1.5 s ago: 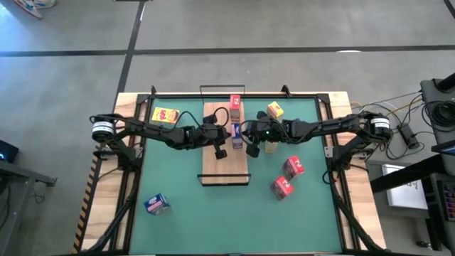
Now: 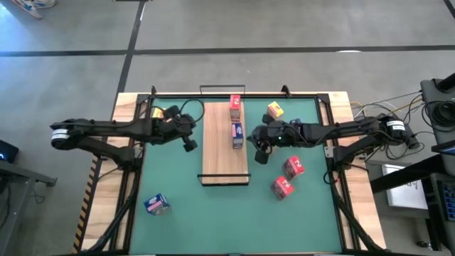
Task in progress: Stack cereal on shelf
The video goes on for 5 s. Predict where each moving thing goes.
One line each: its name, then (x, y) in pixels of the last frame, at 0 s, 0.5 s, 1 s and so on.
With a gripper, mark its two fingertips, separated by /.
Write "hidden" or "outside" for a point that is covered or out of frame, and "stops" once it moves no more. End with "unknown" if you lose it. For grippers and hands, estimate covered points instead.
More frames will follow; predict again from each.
yellow cereal box: (272, 142) (272, 142) (272, 142) (272, 142) (272, 142) (272, 142) (274, 142) (273, 142) (272, 142) (271, 142) (262, 142)
robot's left gripper: (194, 125)/(194, 125) (189, 130)/(189, 130) (188, 127)/(188, 127) (177, 112)/(177, 112) (168, 109)/(168, 109) stops
robot's right gripper: (246, 139)/(246, 139) (253, 142)/(253, 142) (264, 139)/(265, 139) (269, 138)/(277, 135) (266, 139)/(276, 136) (267, 140)/(275, 137) (267, 139)/(279, 135) (267, 139)/(279, 135) (266, 140)/(274, 137) (267, 139)/(273, 137) (259, 138)/(266, 137)

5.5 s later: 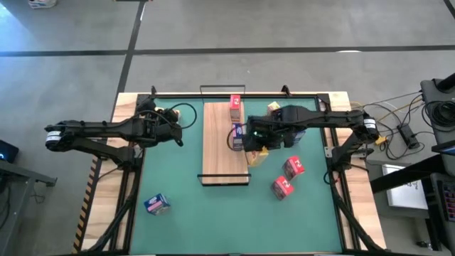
yellow cereal box: (258, 154) (246, 156) (234, 159) (236, 156) (239, 157) stops
robot's left gripper: (168, 109)/(168, 109) (168, 109)/(168, 109) (168, 109)/(168, 109) (168, 110)/(168, 110) (168, 110)/(168, 110) (168, 110)/(168, 110) (168, 110)/(168, 110) (176, 116)/(176, 116) (195, 132)/(195, 132) (214, 159)/(214, 159) (226, 159)/(226, 159)
robot's right gripper: (256, 150)/(263, 149) (250, 156)/(256, 156) (235, 156)/(241, 155) (239, 152)/(245, 151) (240, 160)/(246, 158) (238, 162)/(246, 159) (234, 163)/(246, 159) (246, 154)/(252, 146) (253, 145)/(254, 145) (249, 158)/(249, 158) (250, 161)/(250, 161)

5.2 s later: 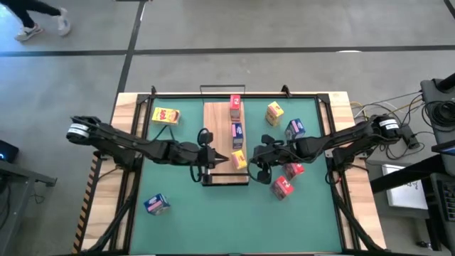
robot's left gripper: (229, 158)/(229, 158) (230, 157)/(230, 157) (229, 156)/(229, 156) (227, 151)/(227, 151) (216, 147)/(216, 147) (222, 147)/(222, 147) (226, 147)/(226, 147) (229, 146)/(229, 146) (230, 146)/(230, 146) (229, 141)/(229, 141) (215, 135)/(215, 135)
robot's right gripper: (249, 161)/(249, 161) (248, 162)/(248, 162) (248, 162)/(248, 162) (248, 162)/(248, 162) (248, 162)/(248, 162) (248, 162)/(248, 162) (246, 162)/(246, 162) (248, 159)/(248, 159) (244, 160)/(244, 160) (248, 159)/(248, 159) (248, 141)/(248, 141)

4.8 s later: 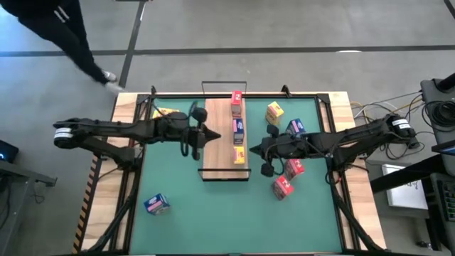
yellow cereal box: (274, 114) (274, 114) (274, 114) (274, 114) (274, 114) (274, 114) (274, 114) (274, 114) (274, 114) (269, 109) (263, 104)
robot's left gripper: (220, 135)/(220, 135) (210, 140)/(210, 140) (204, 139)/(204, 139) (203, 140)/(203, 140) (202, 135)/(202, 135) (193, 127)/(193, 127) stops
robot's right gripper: (249, 149)/(249, 149) (247, 128)/(247, 128) (261, 109)/(261, 109) (273, 110)/(276, 108) (271, 113)/(280, 107) (268, 113)/(277, 107) (269, 112)/(280, 104) (270, 116)/(279, 110) (272, 113)/(276, 110) (271, 108)/(276, 105) (266, 102)/(271, 99)

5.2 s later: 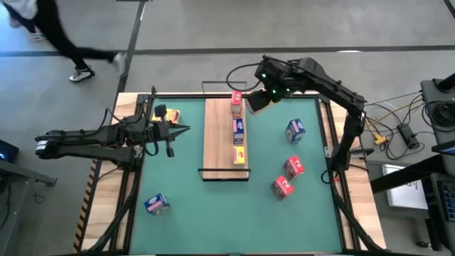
yellow cereal box: (261, 102) (234, 127) (221, 149) (220, 146) (219, 151) (218, 152) (217, 152) stops
robot's left gripper: (190, 127)/(190, 127) (190, 127)/(190, 127) (189, 126)/(189, 127) (189, 127)/(189, 127) (189, 127)/(189, 127) (191, 128)/(191, 128) (191, 128)/(191, 128) (192, 129)/(192, 129) (196, 131)/(196, 131) (205, 137)/(205, 138) (207, 141)/(207, 142)
robot's right gripper: (259, 102)/(264, 100) (240, 124)/(245, 122) (224, 146)/(230, 144) (222, 143)/(228, 141) (218, 150)/(224, 148) (217, 151)/(223, 148) (215, 152)/(225, 148) (226, 147)/(232, 138) (238, 157)/(237, 147) (242, 157)/(241, 147) (248, 158)/(246, 148)

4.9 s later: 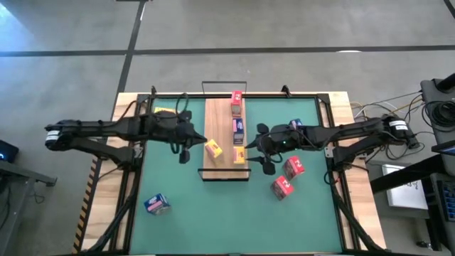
robot's left gripper: (207, 140)/(207, 140) (211, 140)/(211, 147) (212, 142)/(209, 154) (214, 143)/(211, 154) (214, 140)/(210, 156) (214, 136)/(208, 153) (217, 139)/(211, 153) (217, 140)/(211, 154) (218, 141)/(210, 154) (217, 143)/(212, 151) (216, 144)/(211, 151)
robot's right gripper: (246, 159)/(245, 149) (254, 158)/(252, 148) (259, 159)/(257, 149) stops

